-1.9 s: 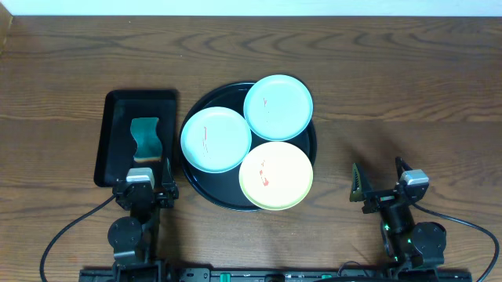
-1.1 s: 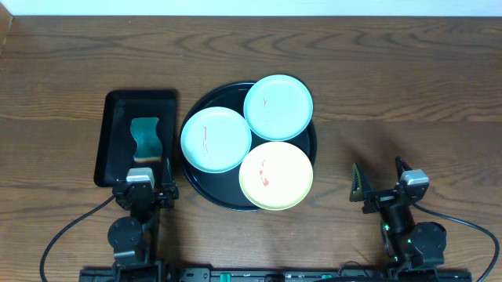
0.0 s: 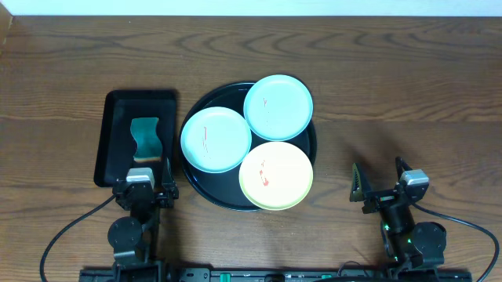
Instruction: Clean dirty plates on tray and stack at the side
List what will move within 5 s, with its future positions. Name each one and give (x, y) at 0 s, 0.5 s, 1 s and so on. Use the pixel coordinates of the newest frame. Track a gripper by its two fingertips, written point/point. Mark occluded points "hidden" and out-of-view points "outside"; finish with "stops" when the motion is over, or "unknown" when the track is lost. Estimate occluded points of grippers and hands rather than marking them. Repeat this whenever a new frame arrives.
robot's left gripper: (134, 162)/(166, 160) (134, 162)/(166, 160) (134, 161)/(166, 159) (122, 146)/(157, 144) (118, 128)/(152, 123) (135, 120)/(166, 115) (101, 130)/(131, 119) (100, 131)/(131, 119) (100, 130)/(131, 119) (119, 137)/(142, 129) (141, 142)/(156, 138)
robot's right gripper: (355, 163)/(394, 158) (355, 163)/(394, 158) (355, 163)/(395, 157) (361, 149)/(403, 143) (352, 101)/(395, 96) (324, 89)/(356, 87) (262, 111)/(279, 113) (251, 134)/(257, 134) (248, 139)/(251, 140) stops

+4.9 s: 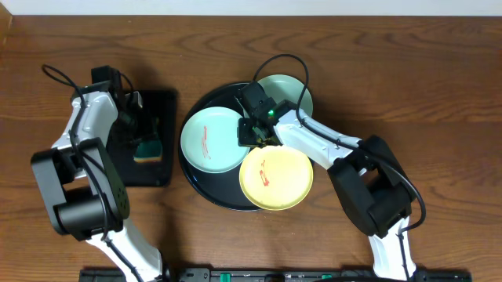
green sponge: (146, 139) (146, 139) (163, 139) (190, 139) (213, 140) (205, 142) (211, 138) (214, 135) (214, 132) (184, 125) (145, 118)
robot's left gripper: (140, 142)/(157, 137) (148, 139)/(150, 139) (148, 112)/(150, 111) (196, 135)/(198, 134) (211, 139)/(213, 138) (199, 143)/(201, 142) (211, 138)/(213, 137) (196, 144)/(198, 144) (215, 130)/(217, 130) (181, 104)/(182, 103) (124, 109)/(126, 108)

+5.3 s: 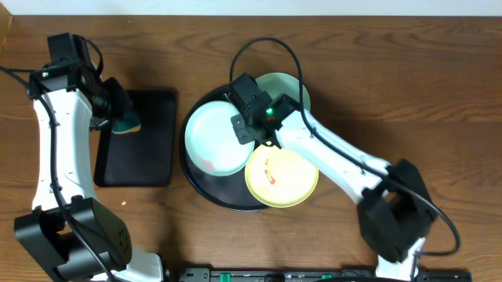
light blue plate: (220, 139) (226, 106) (230, 89) (251, 83) (286, 79) (332, 98) (370, 121) (361, 134) stops
robot's right gripper: (251, 122)/(251, 122) (255, 96)/(255, 96) (255, 89)/(255, 89) (249, 104)/(249, 104) (305, 81)/(305, 81) (424, 99)/(424, 99) (402, 134)/(402, 134) (390, 146)/(394, 148) (379, 126)/(396, 132) (316, 165)/(331, 166) (313, 172)/(313, 172)

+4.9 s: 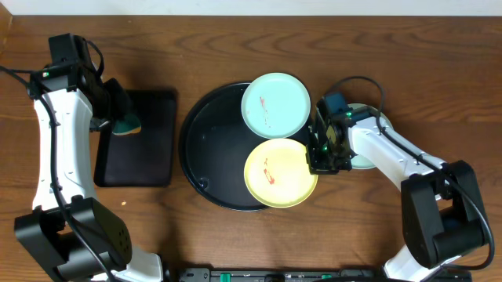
green sponge: (122, 113) (124, 113) (150, 116) (194, 137) (219, 159) (228, 158) (226, 160) (225, 158) (212, 151) (224, 154) (216, 142)
yellow plate: (281, 173) (259, 162) (233, 165) (233, 165) (234, 164) (235, 164) (235, 164) (234, 164) (232, 160) stops
robot's left gripper: (118, 113)/(120, 111) (120, 112)/(122, 111) (146, 112)/(148, 111) (195, 137)/(197, 136) (216, 160)/(218, 159) (231, 158)/(233, 157) (223, 163)/(224, 162) (240, 160)/(242, 160) (205, 147)/(206, 147) (232, 156)/(234, 155) (220, 143)/(221, 142)
robot's right gripper: (313, 172)/(315, 172) (290, 157)/(290, 157) (267, 164)/(267, 164) stops

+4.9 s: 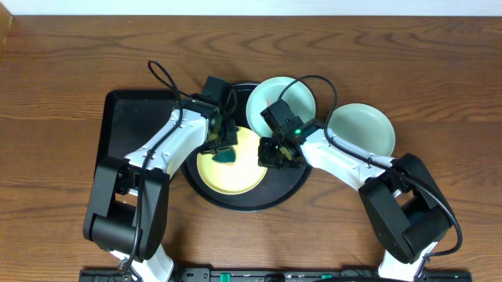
green sponge: (224, 146) (183, 129) (149, 116) (144, 117) stops
yellow plate: (232, 160) (235, 158) (238, 151) (237, 121) (240, 124) (243, 131) (275, 133) (313, 134) (352, 135) (359, 135) (359, 135)
robot's left gripper: (222, 144)/(224, 143) (193, 113)/(195, 112) (139, 115)/(140, 114) stops
robot's right gripper: (266, 161)/(266, 161) (263, 163)/(263, 163) (275, 141)/(275, 141) (275, 112)/(275, 112) (277, 94)/(277, 94) (274, 122)/(274, 122) (382, 108)/(382, 108) (410, 135)/(410, 135) (382, 130)/(395, 136) (328, 72)/(348, 72) (308, 96)/(312, 96)

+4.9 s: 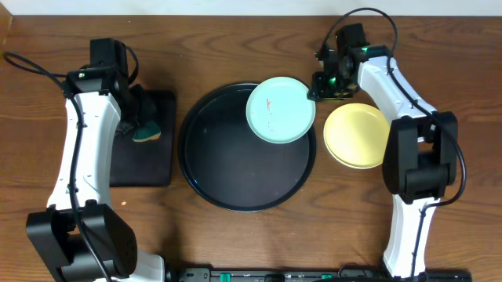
green sponge: (144, 120) (144, 120) (172, 118) (200, 120) (224, 131) (235, 137) (243, 142) (237, 141) (236, 141) (233, 140) (231, 136)
light blue plate: (281, 110) (275, 109) (246, 135) (243, 140) stops
robot's left gripper: (138, 119)/(140, 118) (138, 119)/(140, 118) (168, 116)/(170, 115) (202, 117)/(204, 116) (222, 129)/(224, 128) (229, 138)/(231, 137) (251, 141)/(252, 141) (232, 141)/(233, 141) (243, 140)/(245, 140) (229, 140)/(230, 139) (245, 138)/(247, 138)
robot's right gripper: (309, 96)/(316, 96) (306, 104)/(306, 104) (273, 123)/(273, 123) (275, 129)/(275, 129) stops

